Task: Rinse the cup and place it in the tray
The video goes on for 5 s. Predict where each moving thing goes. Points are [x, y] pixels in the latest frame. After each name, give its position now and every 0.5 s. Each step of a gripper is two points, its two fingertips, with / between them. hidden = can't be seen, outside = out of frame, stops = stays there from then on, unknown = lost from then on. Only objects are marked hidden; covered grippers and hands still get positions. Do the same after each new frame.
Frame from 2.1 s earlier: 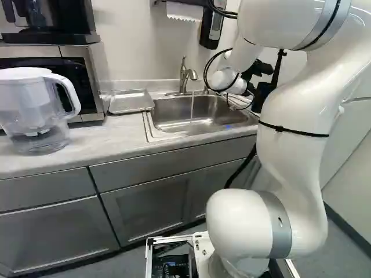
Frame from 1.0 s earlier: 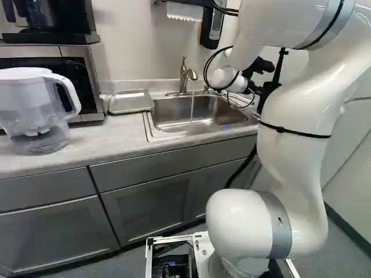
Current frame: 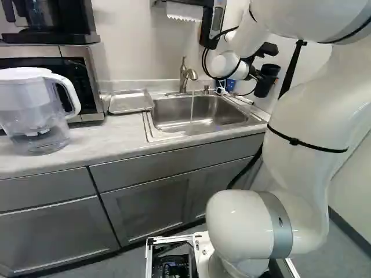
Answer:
dark cup: [266, 81] [263, 71] [260, 62] [254, 56] [246, 50] [240, 49] [238, 51] [236, 55] [234, 58] [232, 61] [231, 61]
black robot gripper: [260, 76]/[275, 81] [257, 67]/[272, 70] [253, 58]/[270, 60] [247, 52]/[264, 53] [239, 46]/[257, 47] [232, 44]/[250, 46] [230, 46]/[248, 48] [228, 49]/[245, 52] [225, 53]/[242, 56] [224, 55]/[241, 58] [223, 56]/[240, 58]

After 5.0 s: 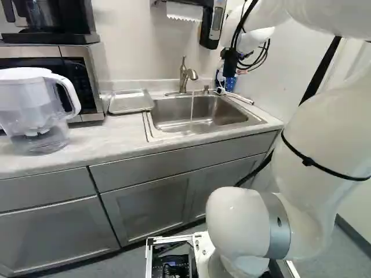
dark cup: [231, 61] [232, 61] [231, 61] [230, 61] [228, 63] [225, 65] [224, 70] [221, 74] [219, 78] [217, 82] [215, 86]
black robot gripper: [223, 56]/[240, 58] [223, 57]/[241, 58] [222, 57]/[240, 58] [221, 56]/[239, 58] [219, 57]/[237, 59] [217, 59]/[235, 61] [215, 64]/[233, 66] [213, 68]/[231, 70] [211, 73]/[228, 75] [209, 77]/[226, 79] [207, 80]/[224, 82]

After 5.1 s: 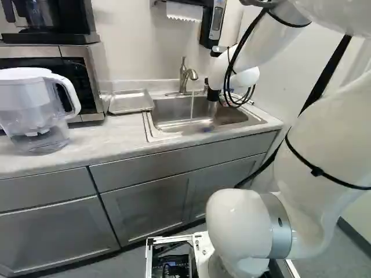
dark cup: [214, 86] [213, 90] [208, 93] [201, 95] [194, 96] stops
black robot gripper: [207, 81]/[224, 83] [205, 85]/[222, 87] [201, 89]/[217, 90] [194, 91]/[210, 92] [187, 92]/[204, 93] stops

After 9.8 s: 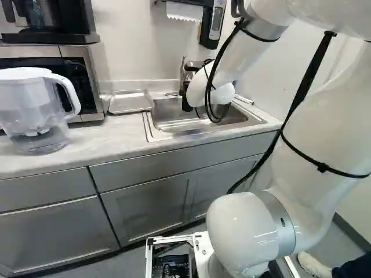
dark cup: [188, 96] [182, 95] [174, 89] [168, 84] [162, 80] [157, 79] [157, 79] [156, 79] [154, 79] [153, 77] [152, 76]
black robot gripper: [181, 93]/[198, 93] [174, 92]/[191, 92] [167, 86]/[184, 86] [160, 81]/[177, 81] [154, 76]/[170, 76] [149, 74]/[166, 75] [150, 71]/[166, 78] [151, 68]/[165, 80] [152, 66]/[163, 82] [153, 65]/[160, 83] [154, 65]/[157, 83]

